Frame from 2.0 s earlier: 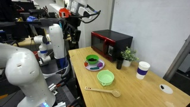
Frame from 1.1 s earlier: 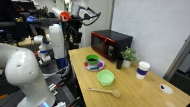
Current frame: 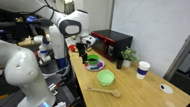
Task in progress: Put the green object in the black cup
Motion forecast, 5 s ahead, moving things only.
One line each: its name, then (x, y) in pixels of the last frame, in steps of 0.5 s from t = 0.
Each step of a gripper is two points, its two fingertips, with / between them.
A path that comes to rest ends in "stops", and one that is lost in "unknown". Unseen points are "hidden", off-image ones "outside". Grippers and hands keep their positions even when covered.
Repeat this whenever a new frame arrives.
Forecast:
gripper: (84, 63)/(81, 57) (88, 67)/(85, 61) (91, 67)/(87, 61) (91, 67)/(87, 61) (91, 67)/(87, 61) (91, 67)/(87, 61) (91, 66)/(87, 61) (92, 68)/(89, 63) (93, 68)/(91, 63) stops

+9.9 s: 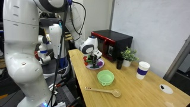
dark green toy cucumber: (94, 67) (94, 67) (94, 67) (94, 67) (95, 68) (95, 67) (97, 64) (100, 60) (106, 57) (115, 58) (119, 58)
gripper: (94, 68)/(94, 64) (94, 67)/(94, 65) (93, 67)/(92, 64) (93, 68)/(93, 66) (94, 70)/(93, 67) (94, 69)/(94, 68) (96, 68)/(96, 66) (99, 60)/(98, 59) (105, 58)/(105, 57) (114, 60)/(114, 58) (118, 59)/(118, 57)

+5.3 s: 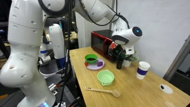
dark green toy cucumber: (120, 57) (120, 55) (119, 58) (119, 61) (119, 62) (119, 63) stops
gripper: (119, 55)/(120, 54) (119, 52)/(120, 51) (118, 55)/(119, 54) (116, 56)/(118, 55) (115, 56)/(117, 55) (115, 58)/(117, 56) (115, 58)/(118, 55) (116, 57)/(121, 51) (113, 51)/(116, 45) (109, 42)/(109, 37) (98, 43)/(94, 37)

